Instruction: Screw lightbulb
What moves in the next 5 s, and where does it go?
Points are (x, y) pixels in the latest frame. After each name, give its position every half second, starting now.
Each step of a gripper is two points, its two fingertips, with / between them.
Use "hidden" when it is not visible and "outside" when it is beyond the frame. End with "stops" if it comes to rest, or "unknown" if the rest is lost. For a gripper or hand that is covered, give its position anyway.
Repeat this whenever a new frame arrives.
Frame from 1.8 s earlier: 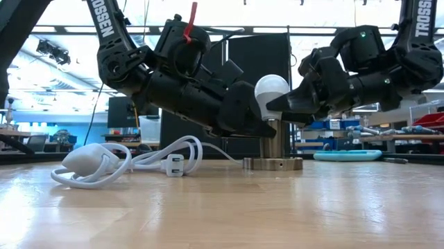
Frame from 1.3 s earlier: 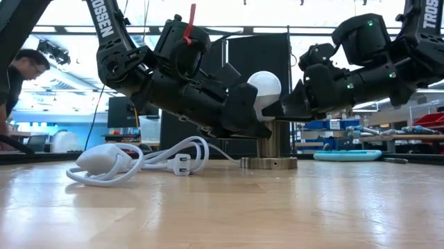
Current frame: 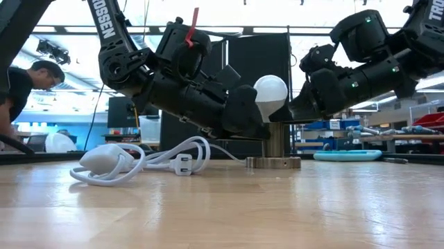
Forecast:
robot's left gripper: (260, 137)/(270, 135) (262, 136)/(271, 135) (259, 136)/(273, 135) (267, 135)/(279, 136) (272, 142)/(284, 143) (275, 139)/(284, 140) stops
robot's right gripper: (270, 119)/(272, 122) (273, 115)/(275, 116) (277, 113)/(278, 115) (276, 112)/(278, 116) (276, 111)/(277, 115) (277, 114)/(277, 116) (272, 109)/(270, 111) (262, 112)/(262, 113) (264, 114)/(264, 116) stops

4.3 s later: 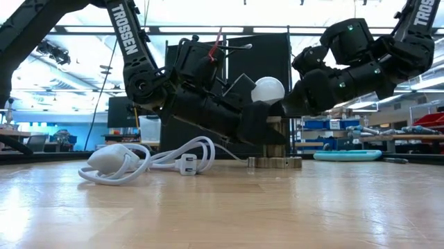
robot's left gripper: (276, 140)/(285, 141) (276, 140)/(285, 141) (274, 140)/(283, 141) (272, 140)/(282, 141) (267, 140)/(279, 140) (265, 139)/(277, 139) (266, 139)/(278, 139) (267, 139)/(279, 139) (269, 139)/(281, 139) (273, 139)/(284, 140) (282, 139)/(291, 140)
robot's right gripper: (263, 111)/(263, 114) (264, 112)/(263, 114) (265, 115)/(267, 117) (263, 109)/(268, 112) (259, 115)/(266, 118) (259, 115)/(266, 118) (258, 120)/(264, 123) (259, 122)/(265, 125) (263, 125)/(268, 127) (276, 127)/(276, 128) (288, 121)/(280, 129)

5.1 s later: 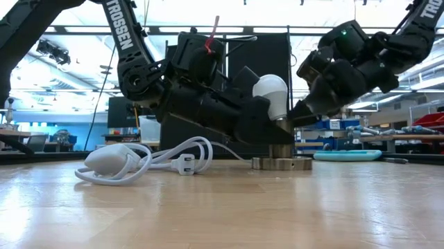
robot's left gripper: (284, 140)/(292, 141) (286, 141)/(294, 142) (286, 140)/(294, 141) (284, 140)/(292, 141) (284, 140)/(292, 141) (283, 140)/(292, 142) (277, 143)/(287, 143) stops
robot's right gripper: (287, 114)/(278, 124) (280, 99)/(272, 111) (275, 97)/(270, 108) (266, 107)/(262, 118) (262, 102)/(259, 113) (262, 107)/(260, 114) (264, 112)/(264, 115) (261, 114)/(263, 118) (258, 119)/(261, 122) (274, 120)/(274, 125) (284, 102)/(281, 110)

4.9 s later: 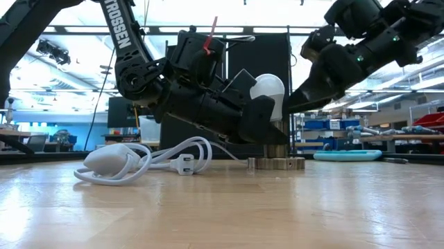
white light bulb: (269, 96) (273, 95) (272, 95) (271, 95) (270, 95) (273, 95) (268, 97) (272, 96) (277, 95) (280, 94) (272, 95)
robot's right gripper: (284, 104)/(283, 111) (270, 103)/(266, 110) (270, 105)/(267, 112) (268, 105)/(267, 110) (266, 108)/(265, 111) (269, 109)/(269, 113) (263, 115)/(266, 117) (270, 118)/(273, 120) (271, 121)/(273, 122) (287, 115)/(286, 117) (283, 104)/(284, 110)

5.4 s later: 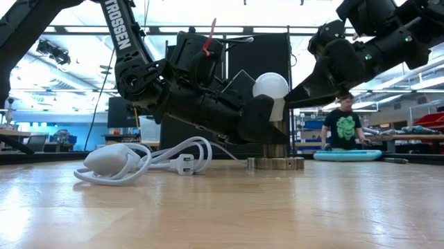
white light bulb: (272, 95) (273, 95) (275, 94) (276, 94) (277, 93) (277, 93) (279, 93) (287, 95) (288, 95) (286, 94) (280, 92)
robot's left gripper: (275, 142)/(286, 142) (276, 142)/(288, 141) (277, 137)/(291, 137) (267, 132)/(278, 133) (259, 120)/(270, 120) (259, 108)/(272, 108) (262, 106)/(275, 106) (266, 105)/(276, 105) (268, 106)/(277, 106) (265, 102)/(276, 102) (262, 105)/(273, 106)
robot's right gripper: (285, 99)/(285, 105) (286, 96)/(284, 101) (287, 98)/(285, 103) (290, 100)/(287, 105) (299, 95)/(296, 101) (297, 86)/(295, 91) (303, 111)/(302, 114) (296, 123)/(295, 127) (287, 119)/(287, 123) (292, 101)/(290, 109) (287, 100)/(286, 108)

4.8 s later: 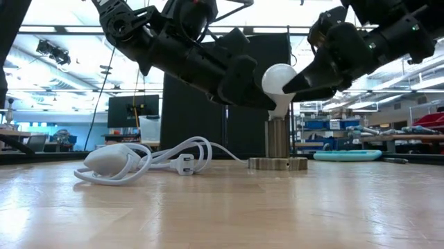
robot's left gripper: (263, 106)/(274, 107) (262, 106)/(273, 107) (257, 111)/(268, 114) (258, 109)/(269, 111) (258, 109)/(269, 111) (258, 108)/(269, 110) (256, 109)/(267, 112) (253, 110)/(265, 112) stops
robot's right gripper: (284, 90)/(283, 99) (286, 99)/(285, 108) (287, 97)/(285, 108) (286, 98)/(286, 109) (286, 98)/(286, 108) (285, 98)/(286, 109) (285, 98)/(287, 110) (286, 97)/(287, 110) (286, 93)/(287, 107) (287, 99)/(288, 112) (283, 102)/(285, 114)

